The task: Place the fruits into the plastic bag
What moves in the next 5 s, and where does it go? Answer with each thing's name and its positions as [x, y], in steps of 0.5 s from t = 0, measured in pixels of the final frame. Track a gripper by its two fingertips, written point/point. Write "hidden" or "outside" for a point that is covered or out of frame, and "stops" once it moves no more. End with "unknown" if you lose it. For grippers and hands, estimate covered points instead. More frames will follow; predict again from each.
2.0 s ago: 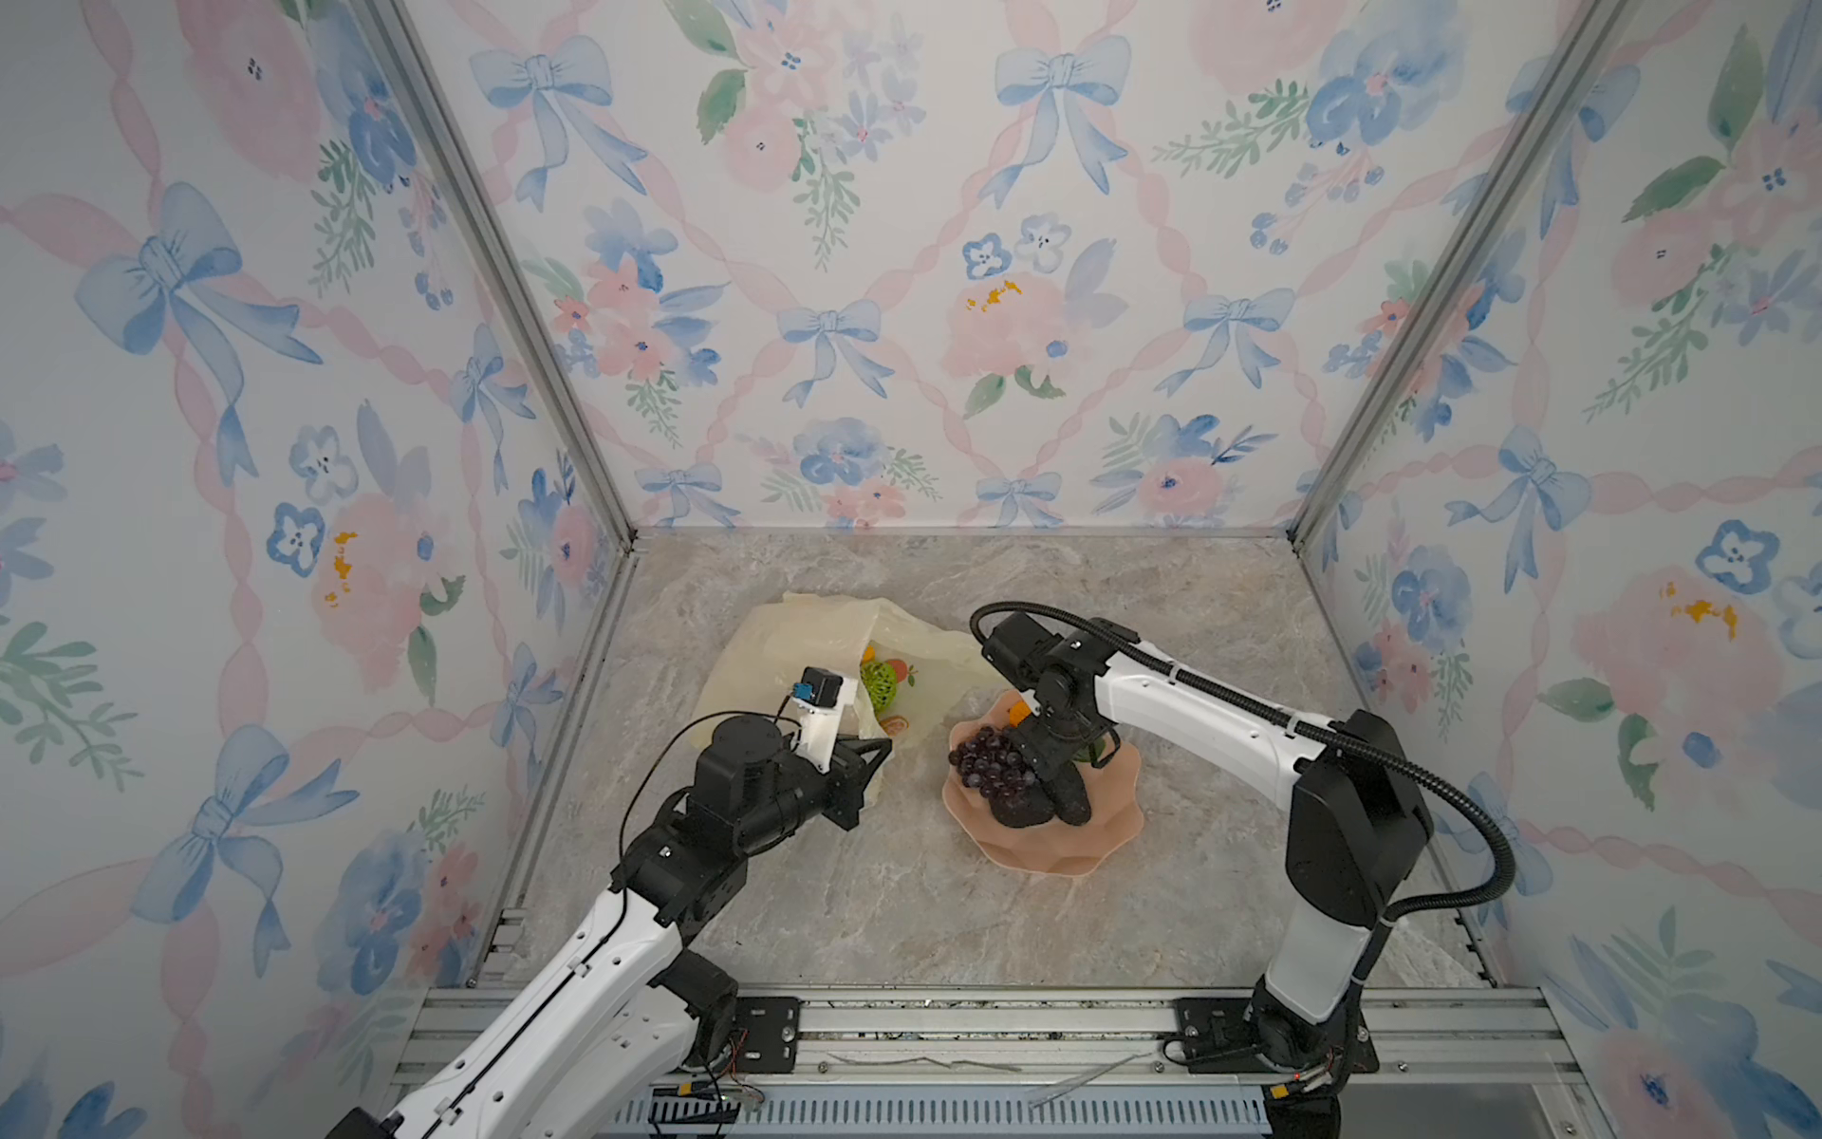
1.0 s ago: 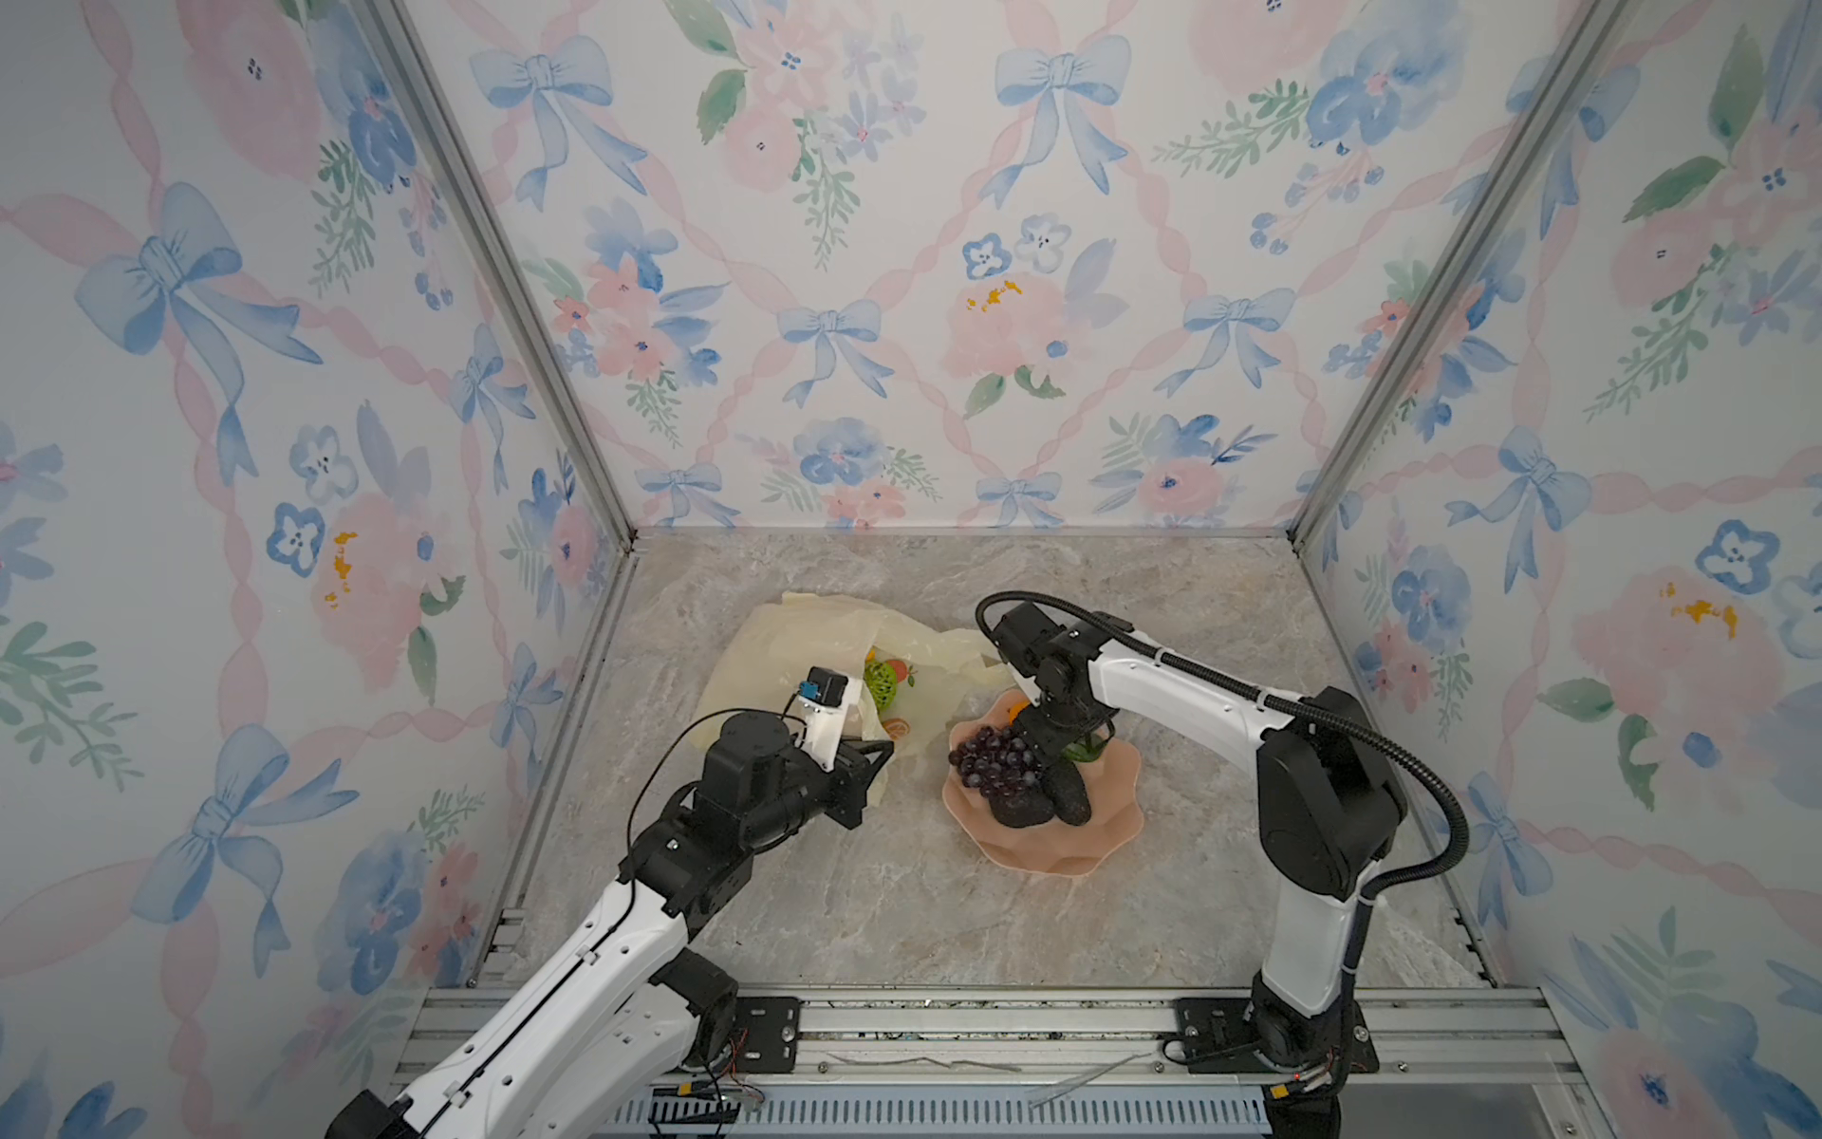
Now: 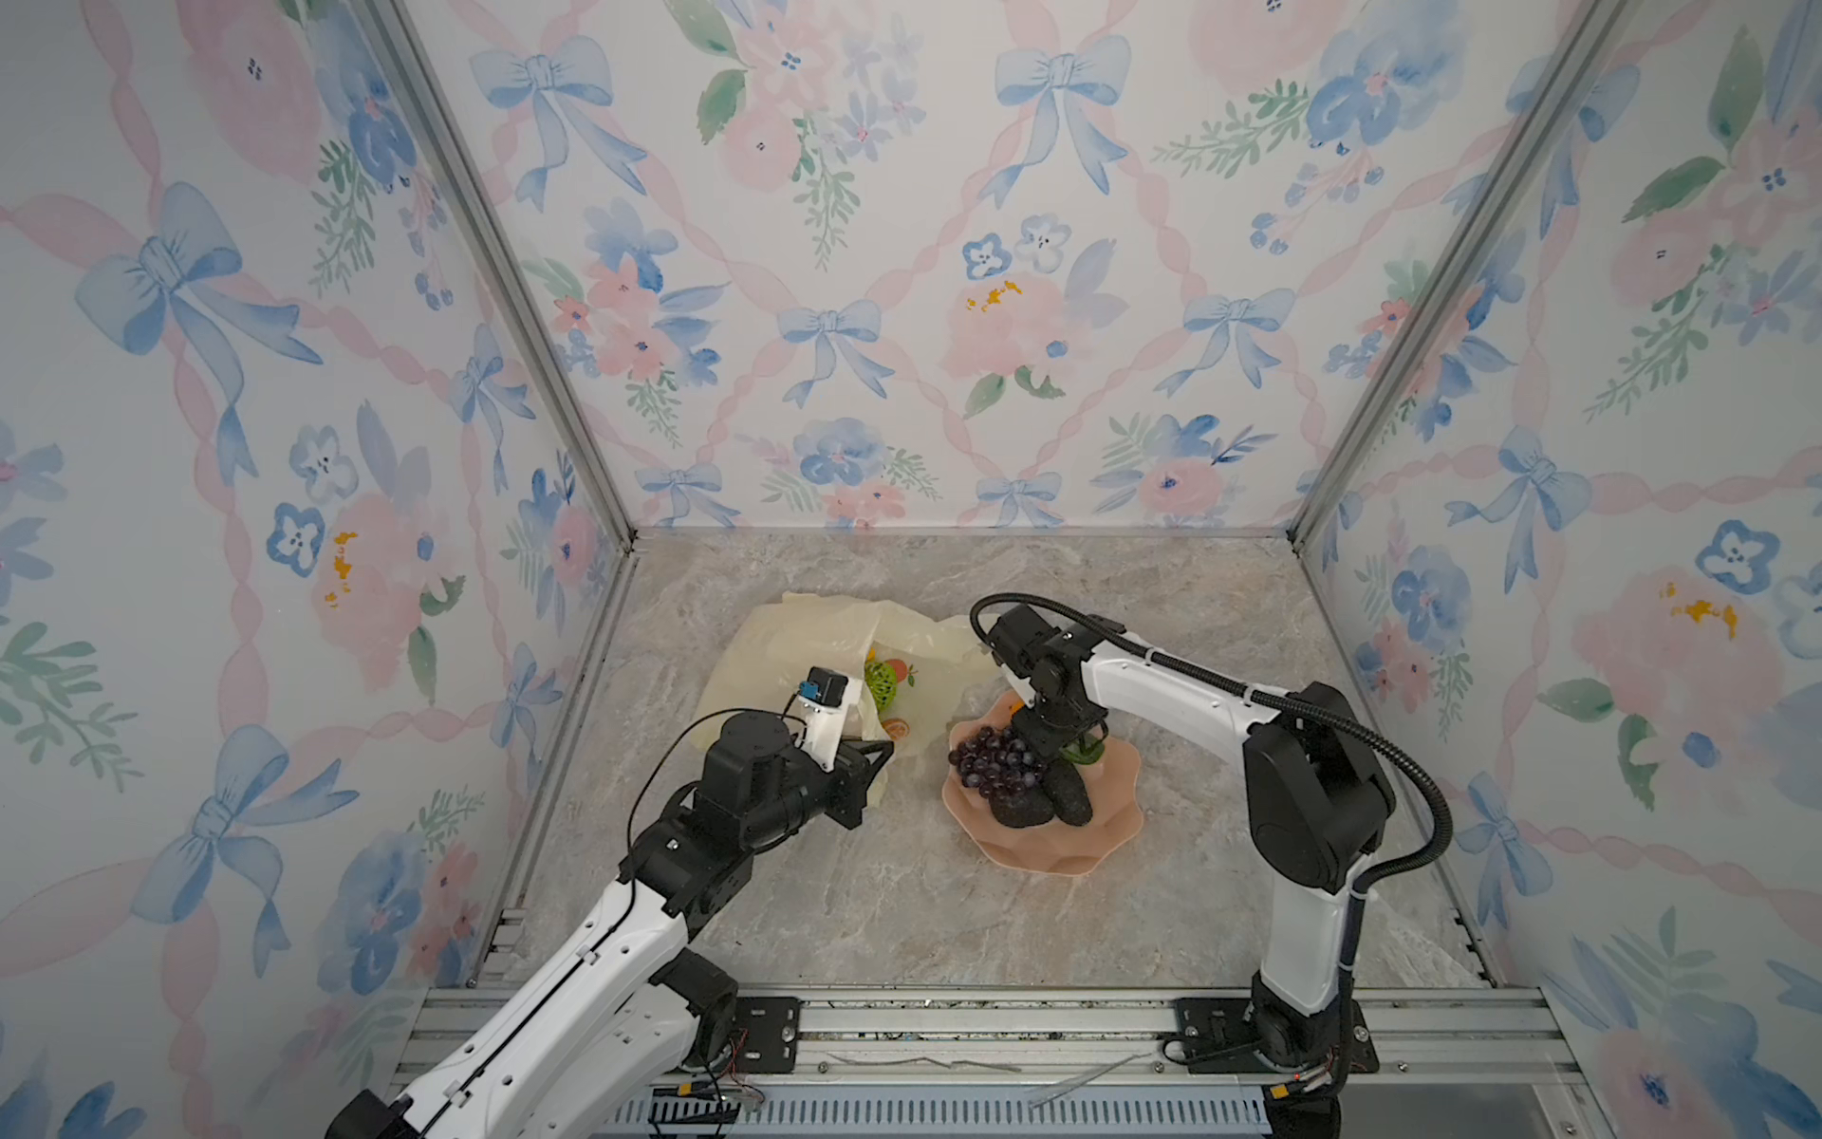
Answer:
green and orange papaya: [1059, 732] [1071, 735] [1082, 738] [1024, 731] [966, 724] [920, 711] [894, 689] hidden hidden hidden hidden
robot's right gripper: [1041, 747]/[1073, 722] [1050, 743]/[1076, 723] [1066, 751]/[1094, 732] [1022, 760]/[1053, 753] [949, 748]/[977, 750] [903, 711]/[930, 715] [881, 689]/[908, 692] [856, 666]/[882, 675] [820, 667]/[843, 681] [808, 679]/[837, 694] [807, 687]/[842, 703]

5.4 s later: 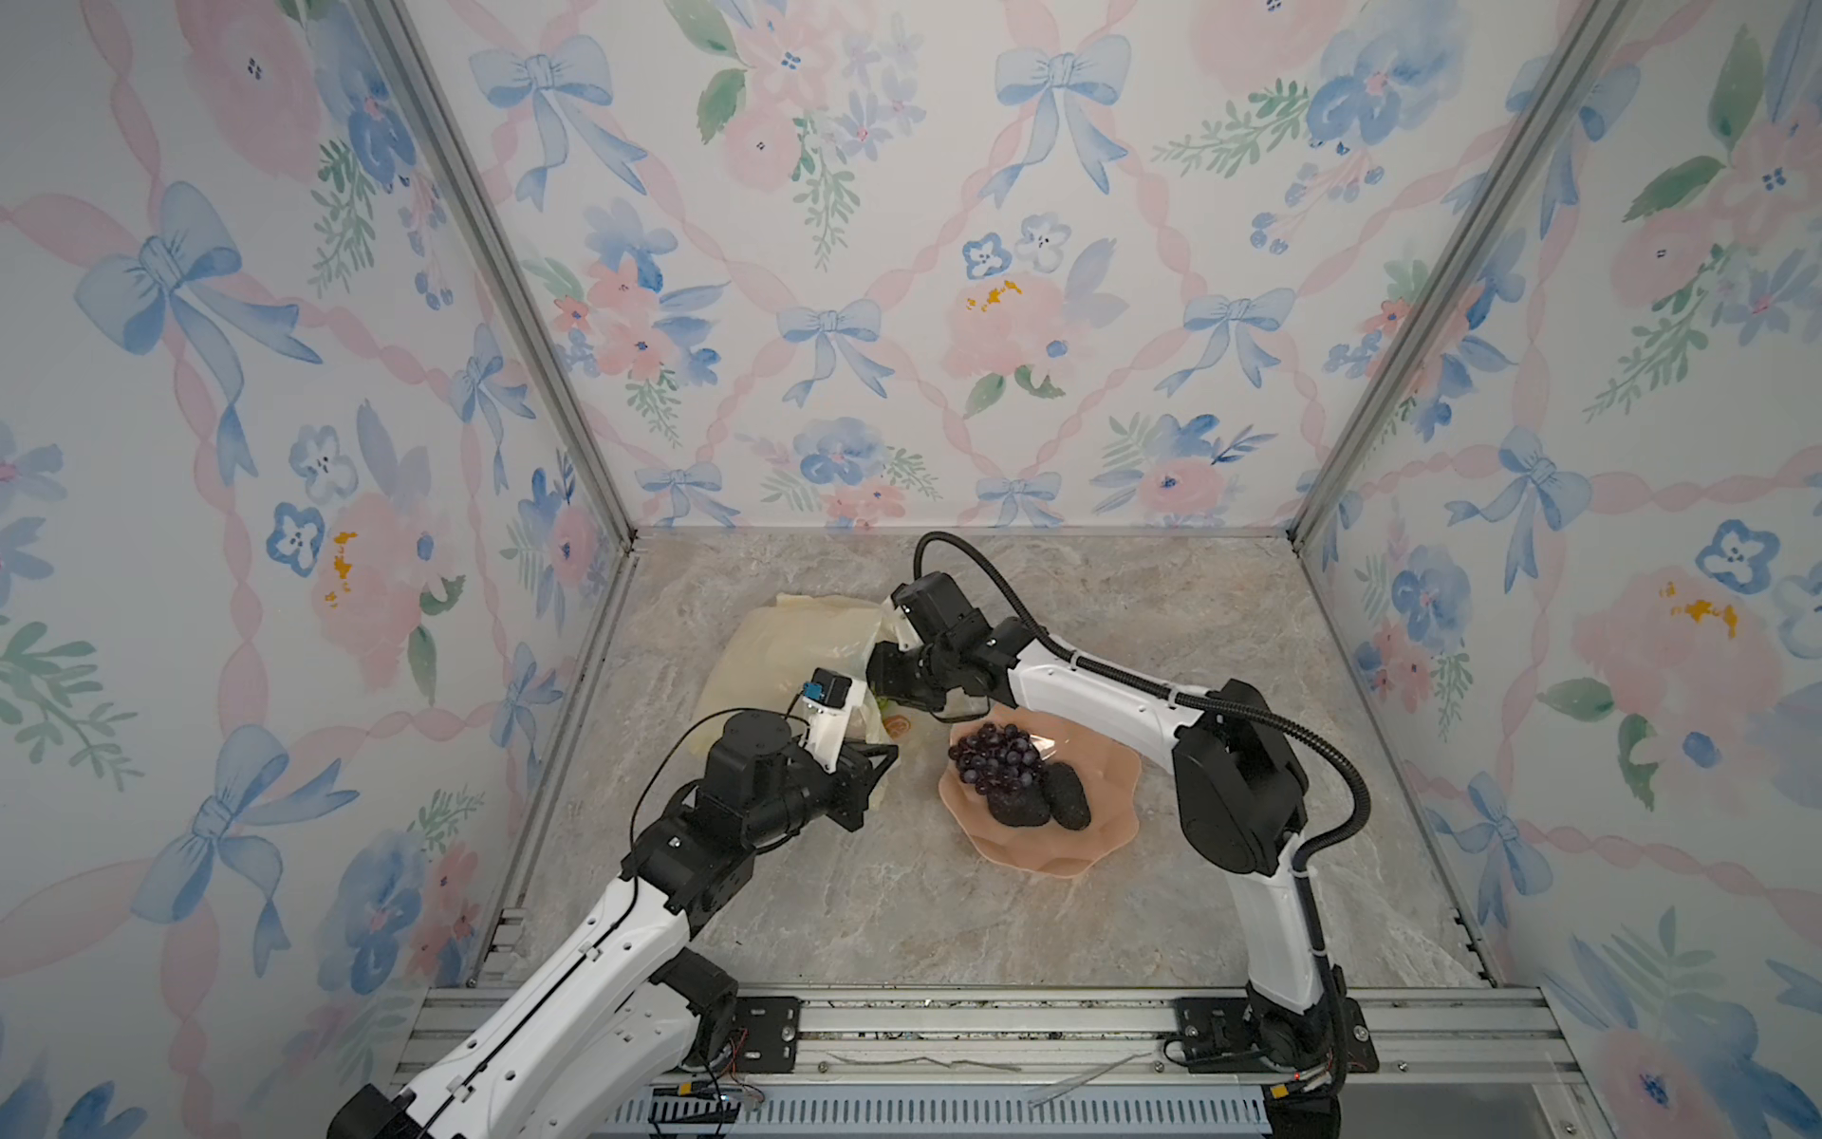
robot's right gripper: [838, 682]/[889, 691] [903, 568]/[963, 579] [913, 588]/[968, 605] [886, 640]/[927, 664] [951, 649]/[991, 660] [1060, 737]/[1131, 727] [1063, 784]/[1137, 764] [1059, 798]/[1111, 782] [1050, 805]/[1094, 791] [1054, 811]/[1094, 798] [1056, 818]/[1096, 805]

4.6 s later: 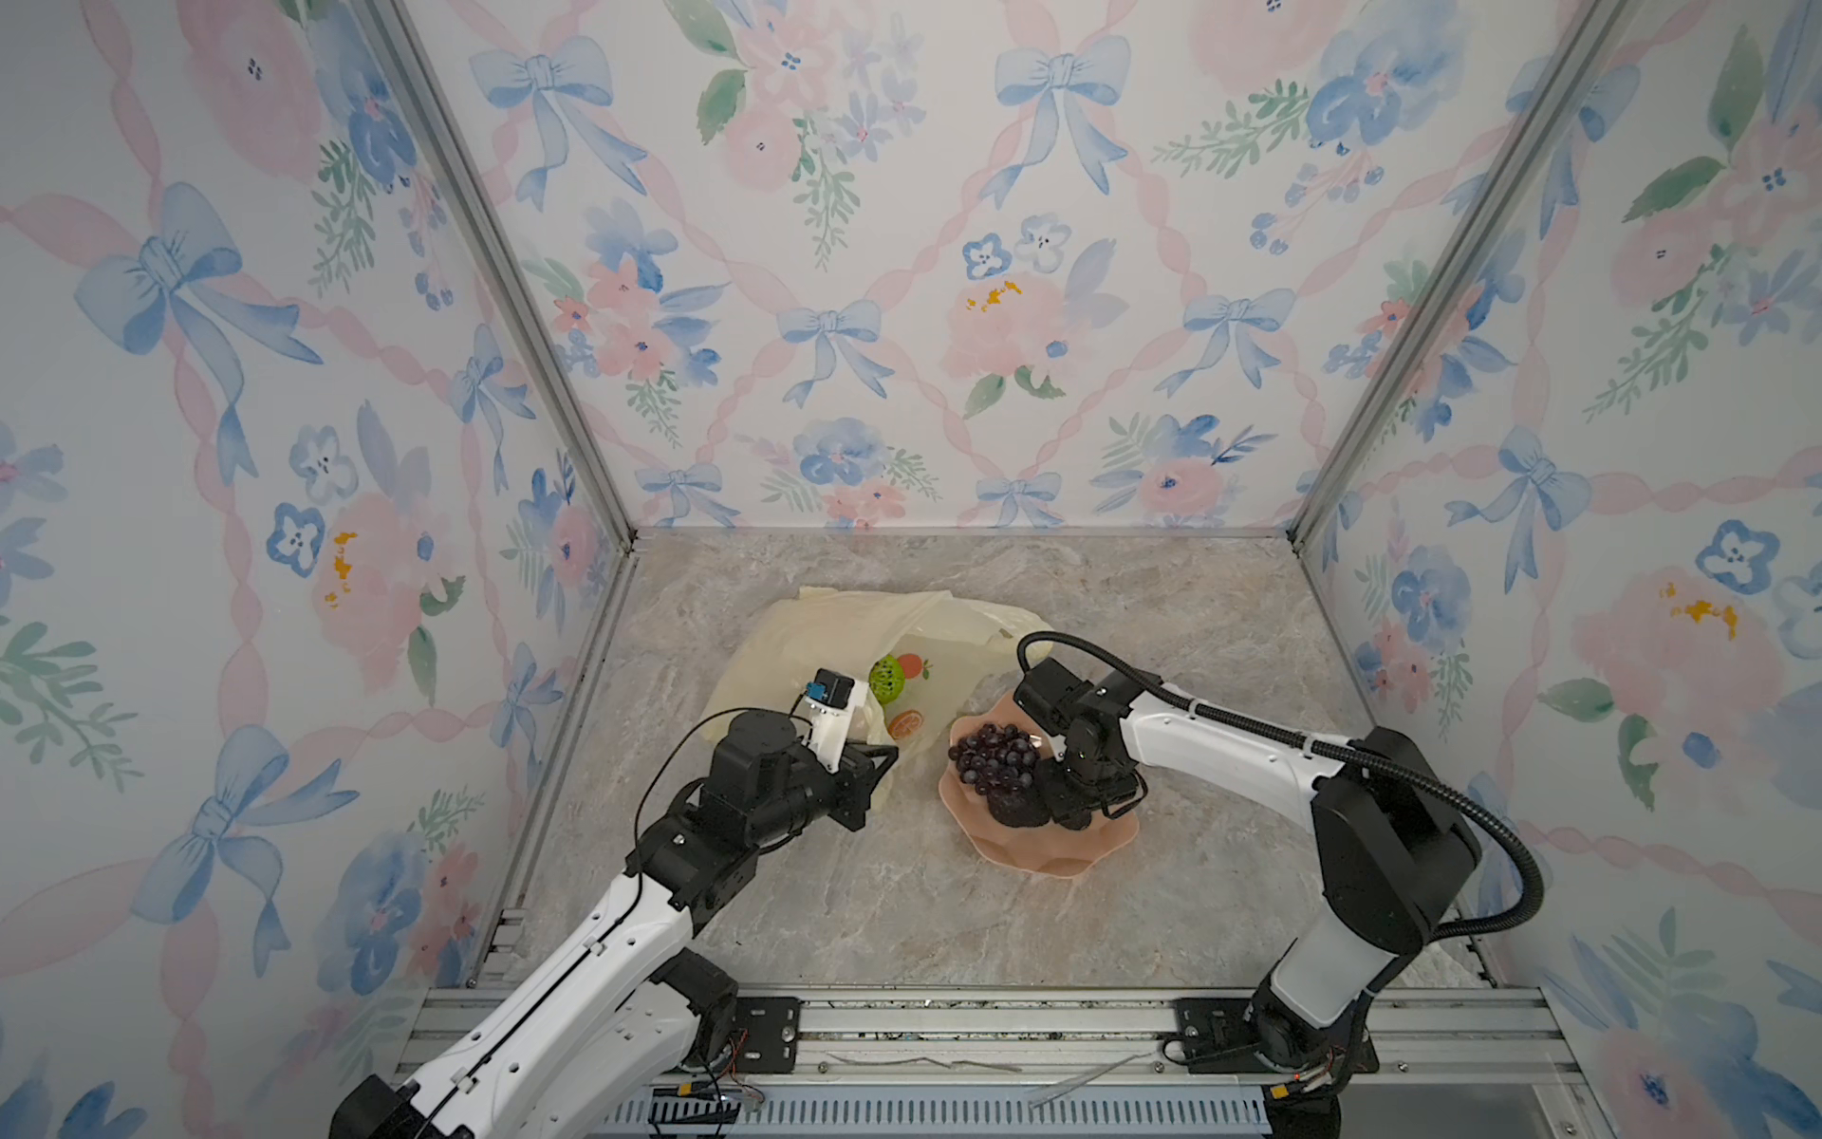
dark oblong avocado: [1065, 794] [1062, 794] [1062, 794] [1081, 784] [1065, 767] [1004, 726] [945, 693] [927, 679] stops
robot's right gripper: [1055, 812]/[1095, 799] [1055, 818]/[1094, 805] [1058, 816]/[1090, 805] [1076, 803]/[1108, 793] [1059, 790]/[1091, 783] [994, 750]/[1025, 747] [927, 715]/[958, 712] [912, 697]/[942, 688] [911, 691]/[941, 680] [910, 678]/[940, 669] [922, 678]/[958, 670]

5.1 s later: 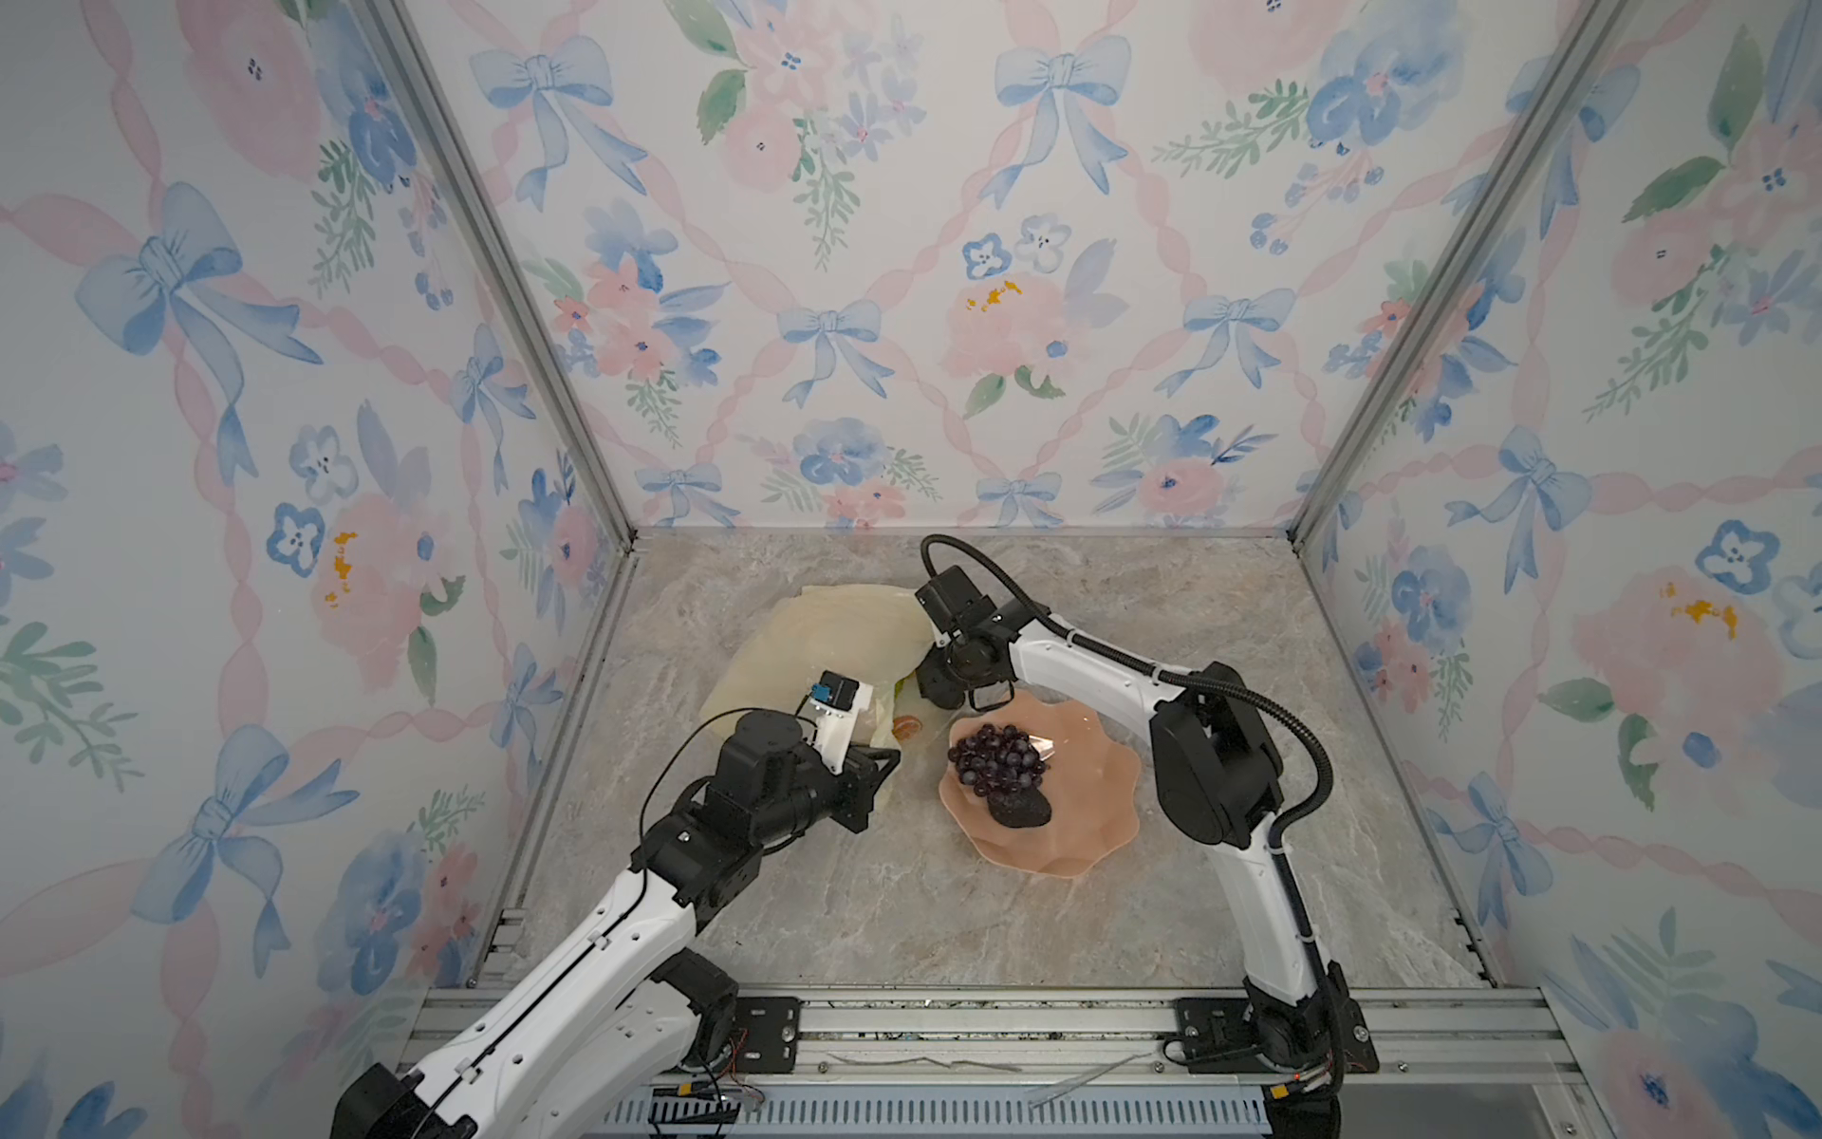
robot's right gripper: [920, 677]/[957, 671] [925, 675]/[962, 674] [926, 630]/[968, 630] [961, 659]/[1018, 653] [978, 786]/[1037, 741] [973, 806]/[1020, 749] [968, 795]/[1011, 737] [971, 787]/[1011, 735] [976, 771]/[1003, 740] [995, 756]/[1016, 740] [1018, 740]/[1037, 732]

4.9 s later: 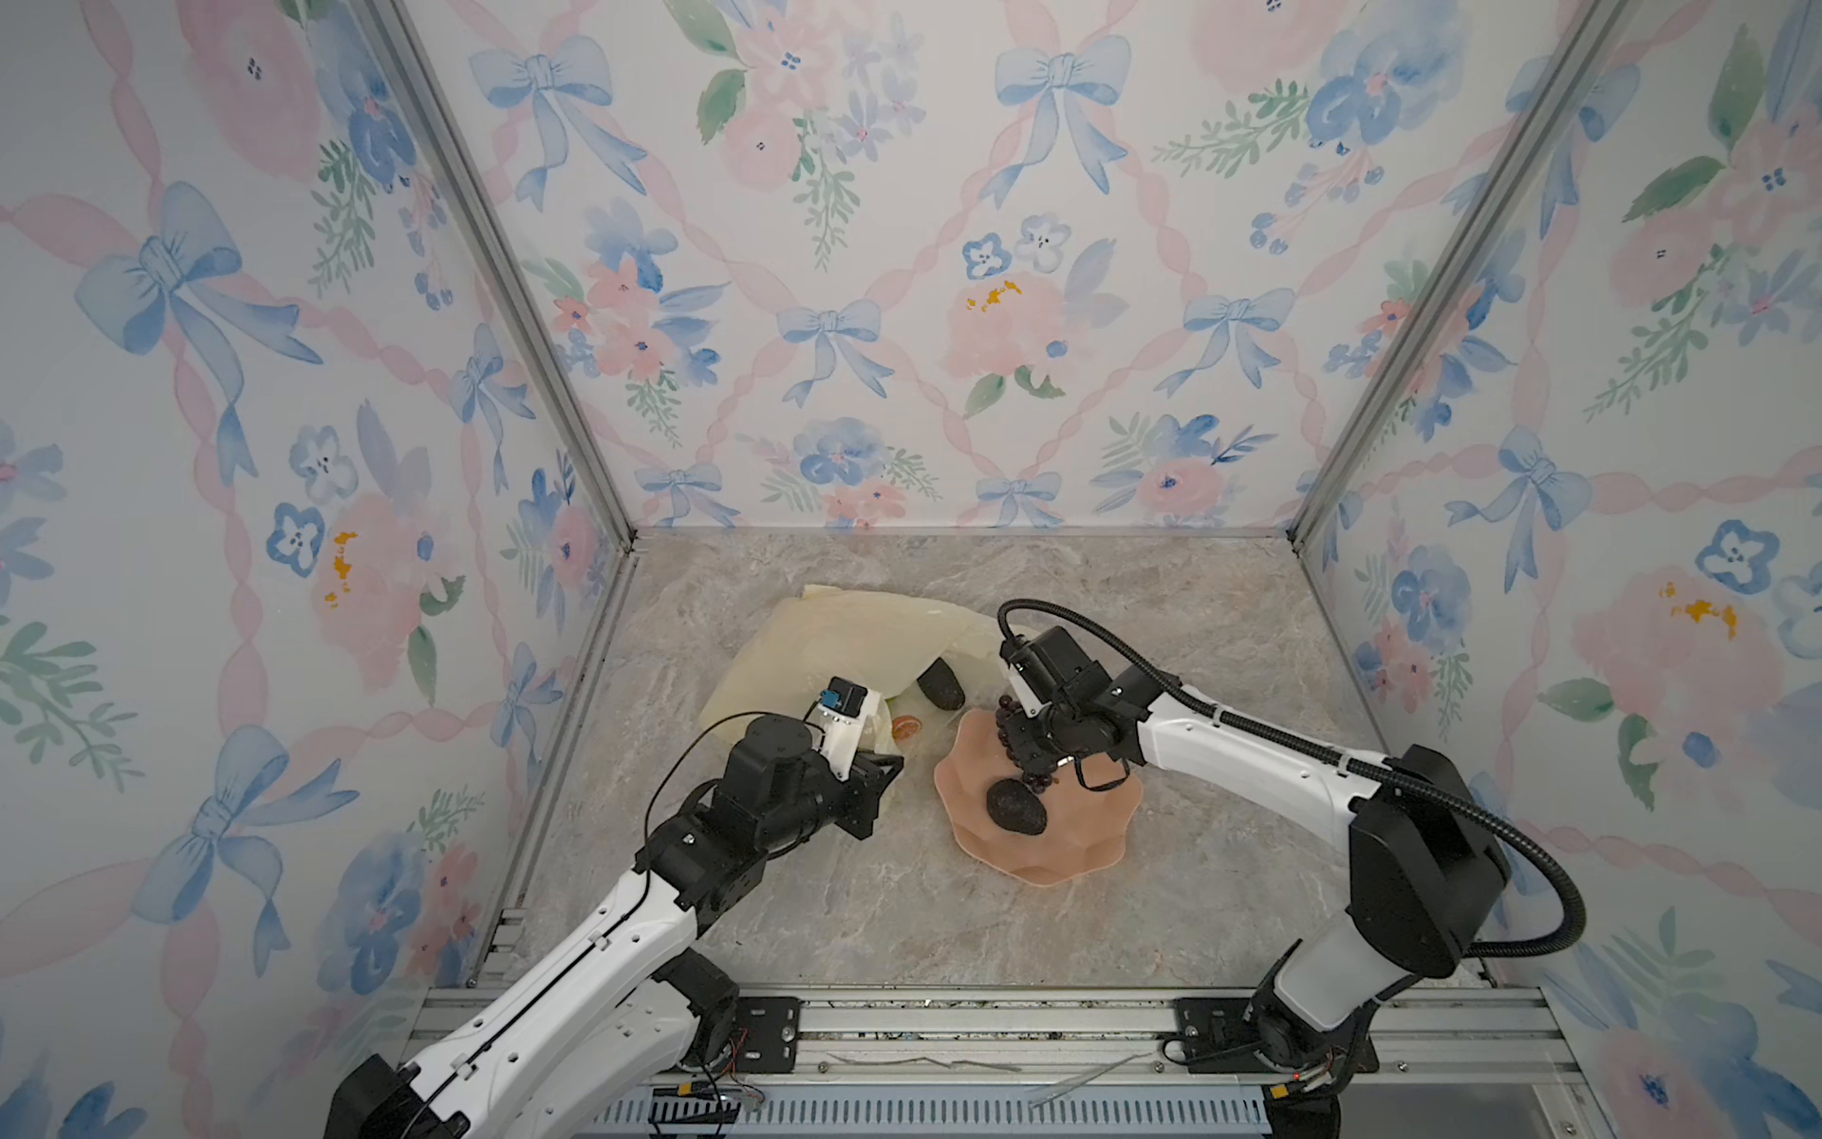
purple grape bunch: [1025, 740] [1038, 730] [1048, 719] [1016, 693] [981, 668] [934, 657] [912, 667] [905, 688] [897, 712] hidden hidden
robot's left gripper: [901, 763]/[903, 764] [902, 764]/[904, 765] [903, 765]/[905, 765] [903, 765]/[905, 766] [898, 760]/[900, 761] [912, 726]/[913, 727] [899, 707]/[900, 707] [888, 698]/[889, 698] [890, 700]/[891, 700] [896, 716]/[897, 716] [888, 725]/[889, 726]
robot's right gripper: [1015, 742]/[1034, 733] [1033, 739]/[1051, 732] [1045, 722]/[1063, 715] [1030, 692]/[1048, 686] [973, 670]/[990, 665] [922, 658]/[939, 654] [897, 666]/[912, 662] [886, 695]/[900, 690] [854, 719]/[868, 713] [816, 698]/[828, 694] [779, 692]/[790, 692]

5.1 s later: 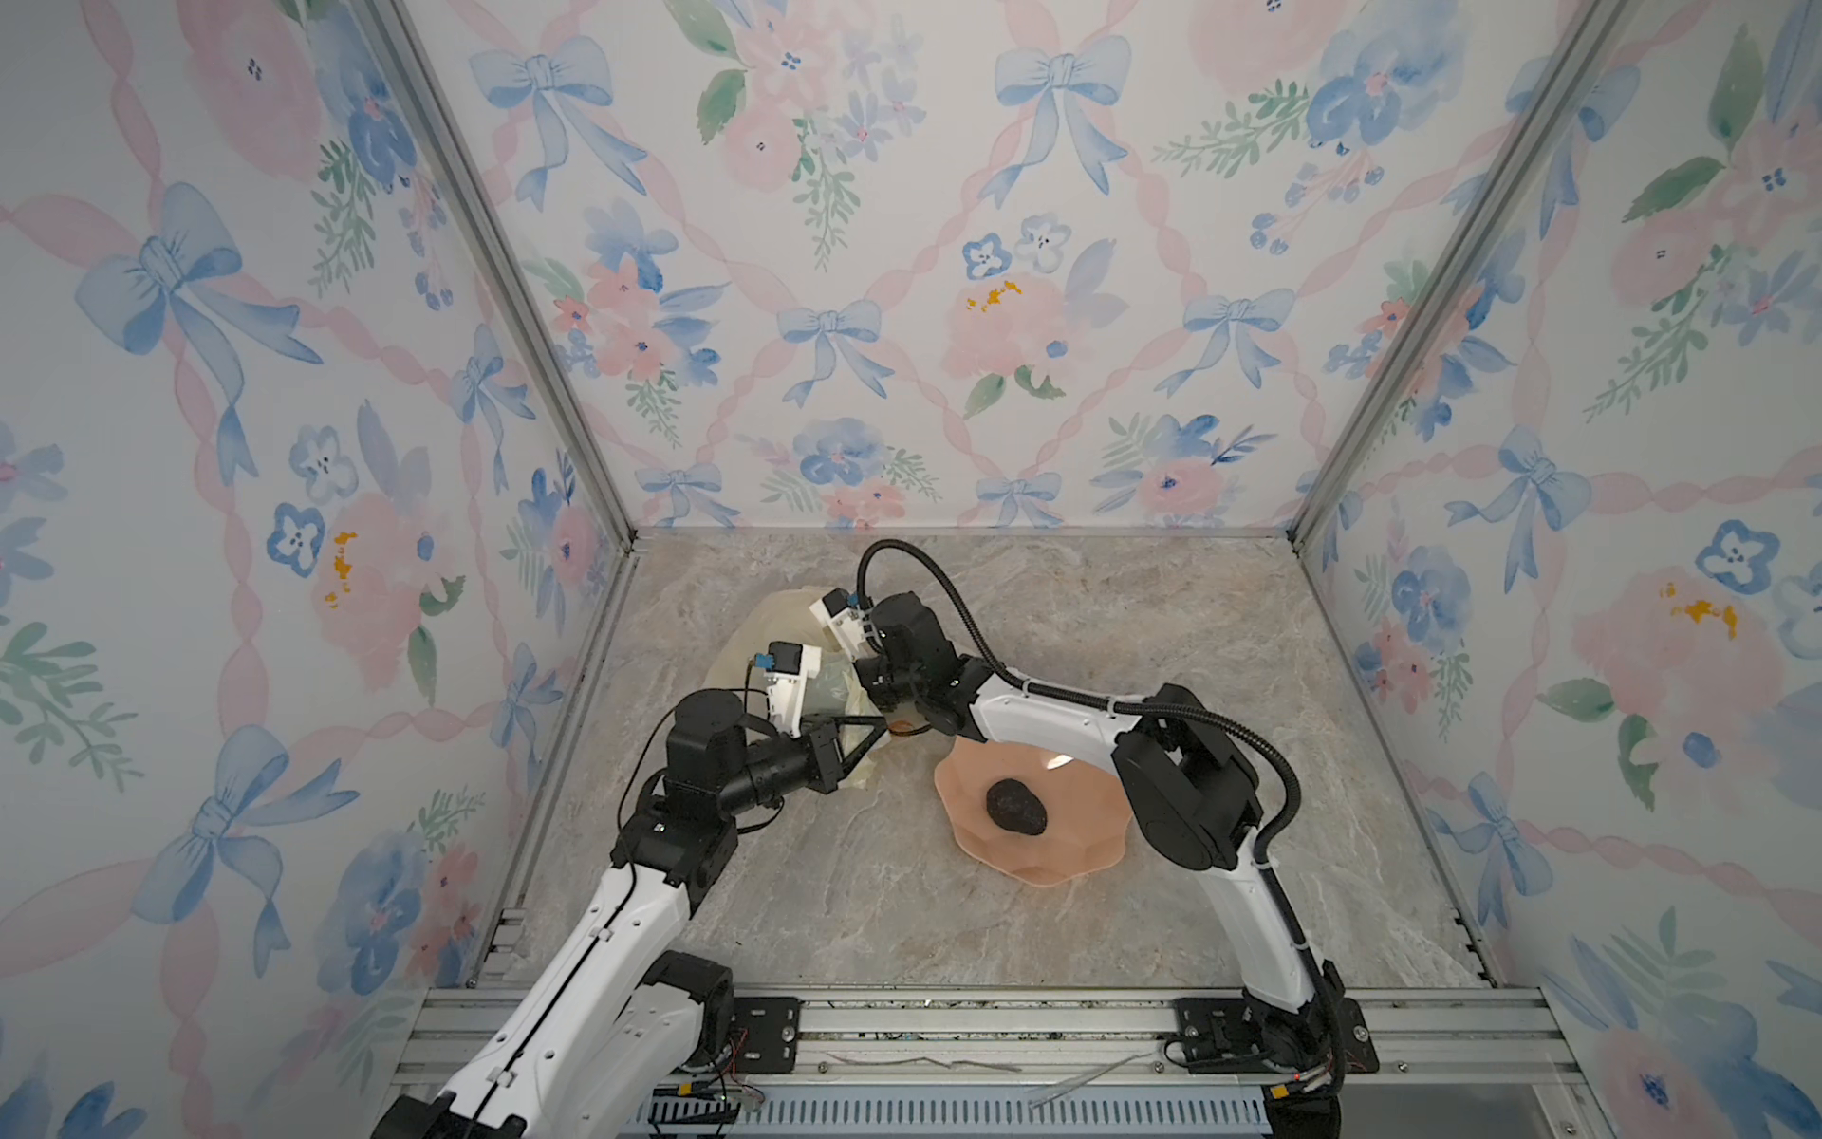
cream plastic bag: [840, 683] [837, 683] [839, 682] [842, 680] [852, 677] [860, 674] [863, 672] [863, 685] [877, 700] [893, 718] [892, 723]
dark oblong avocado: hidden hidden hidden hidden hidden [919, 692] [914, 692] [908, 705] [907, 730] [918, 771] [920, 777]
bumpy green fruit: hidden hidden hidden hidden hidden [876, 689] [871, 689] [866, 703] [871, 730] [884, 760] [885, 763]
red-orange mango: hidden hidden hidden hidden hidden [874, 655] [874, 655] [884, 669] [904, 702] [919, 732] [920, 735]
robot's left gripper: [884, 725]/[885, 725] [868, 731]/[869, 731] [859, 726]/[861, 726] [852, 740]/[854, 740] stops
robot's right gripper: [774, 694]/[785, 694] [764, 714]/[787, 713] [775, 715]/[818, 705] [819, 681]/[868, 667] [879, 638]/[933, 627] [928, 586]/[988, 578] [917, 591]/[975, 583] [888, 644]/[934, 642] [925, 616]/[938, 622] [929, 618]/[942, 640] [847, 586]/[840, 633]

